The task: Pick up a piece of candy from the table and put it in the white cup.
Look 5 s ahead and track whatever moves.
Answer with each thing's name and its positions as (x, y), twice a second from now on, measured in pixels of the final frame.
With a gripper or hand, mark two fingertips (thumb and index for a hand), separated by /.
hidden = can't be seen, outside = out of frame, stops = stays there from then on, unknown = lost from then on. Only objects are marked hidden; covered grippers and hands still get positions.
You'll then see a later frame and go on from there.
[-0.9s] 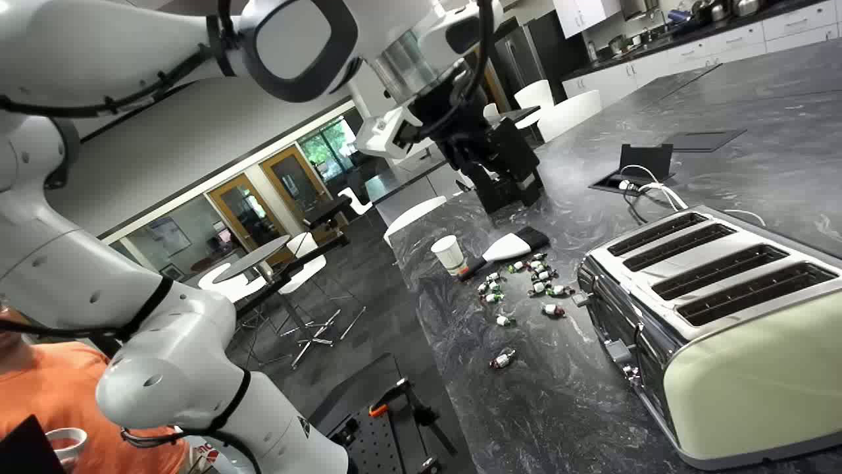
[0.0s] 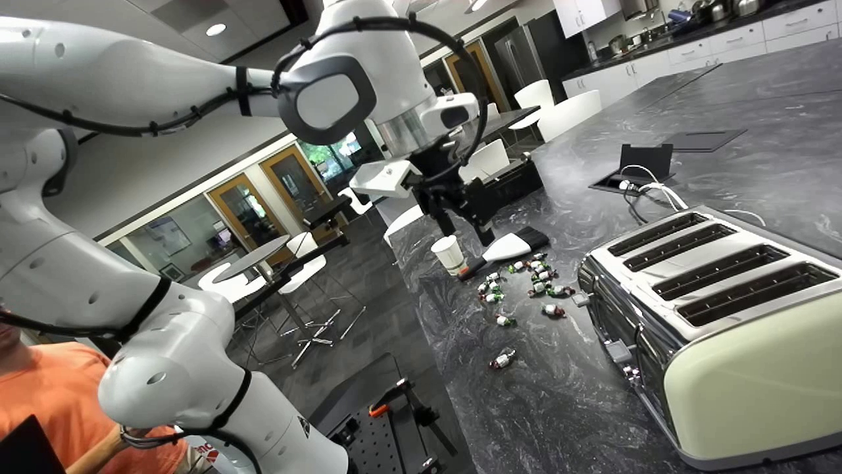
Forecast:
red and white wrapped candy: (553, 311) (553, 311) (553, 311) (553, 311) (553, 311) (553, 311) (553, 311) (553, 311) (553, 311) (546, 300) (513, 270)
human hand: outside outside (71, 445)/(89, 449) outside outside outside outside outside outside outside (95, 421)/(114, 424)
gripper: (491, 239)/(455, 232) (469, 253)/(436, 253) (475, 259)/(442, 260) (495, 257)/(462, 260) (529, 279)/(496, 278) (550, 293)/(518, 290) (560, 302)/(527, 298) (563, 309)/(534, 305) (554, 310)/(544, 309) (548, 303)/(547, 303) (518, 266)/(517, 267)

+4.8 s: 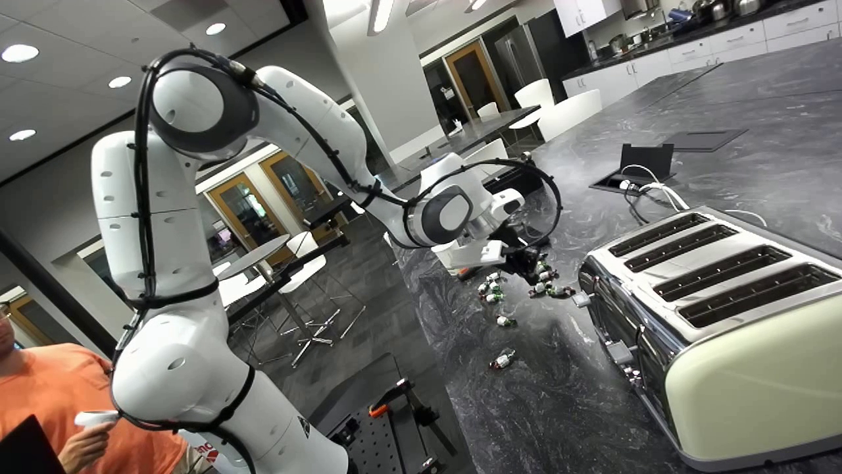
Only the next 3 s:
red and white wrapped candy: (535, 282) (479, 252) (463, 246) (451, 242) (438, 238) hidden hidden
gripper: (536, 282)/(535, 282) (482, 250)/(481, 250) (435, 247)/(435, 248) (432, 239)/(432, 239) (439, 239)/(439, 240) (447, 231)/(439, 239) (452, 216)/(433, 234)

